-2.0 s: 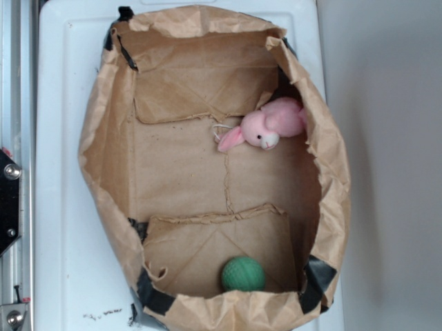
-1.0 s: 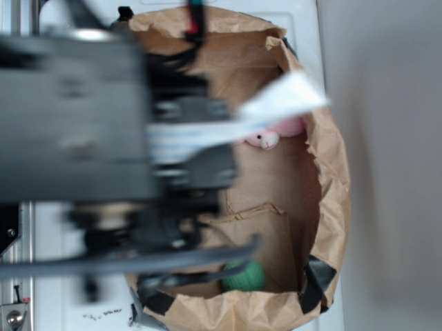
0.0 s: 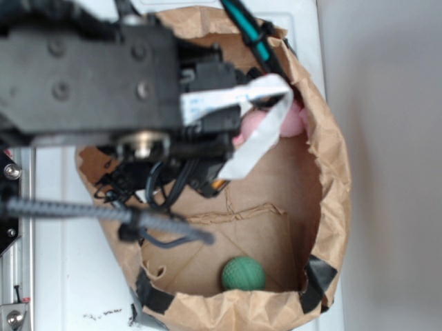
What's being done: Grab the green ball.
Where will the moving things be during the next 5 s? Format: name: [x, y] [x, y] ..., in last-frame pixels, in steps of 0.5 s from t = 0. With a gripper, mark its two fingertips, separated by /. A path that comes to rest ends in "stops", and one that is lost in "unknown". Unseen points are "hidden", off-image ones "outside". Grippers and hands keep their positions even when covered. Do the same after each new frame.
robot's right gripper: [243, 131]/[184, 186] [244, 135]/[182, 185] [278, 157]/[208, 177] [282, 186]/[214, 192] [280, 219]/[213, 226] [282, 209]/[215, 212] [281, 202]/[215, 203] [277, 215]/[210, 213] [253, 269]/[184, 261] [256, 296]/[189, 293] [276, 296]/[207, 299]

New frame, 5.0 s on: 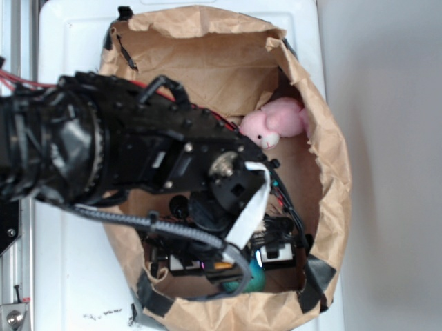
green ball: [243, 277] [243, 277] [243, 277] [244, 278] [248, 281] [247, 277] [220, 216] [225, 180] [230, 167] [235, 153] [229, 160]
robot's right gripper: [276, 296]/[207, 299] [293, 296]/[224, 298] [274, 304]/[208, 304] [265, 323]/[199, 322] [271, 322]/[213, 324] [257, 313]/[215, 315] [238, 227]/[199, 238] [246, 165]/[213, 192] [248, 170]/[229, 209] [243, 150]/[238, 194] [230, 151]/[227, 198]

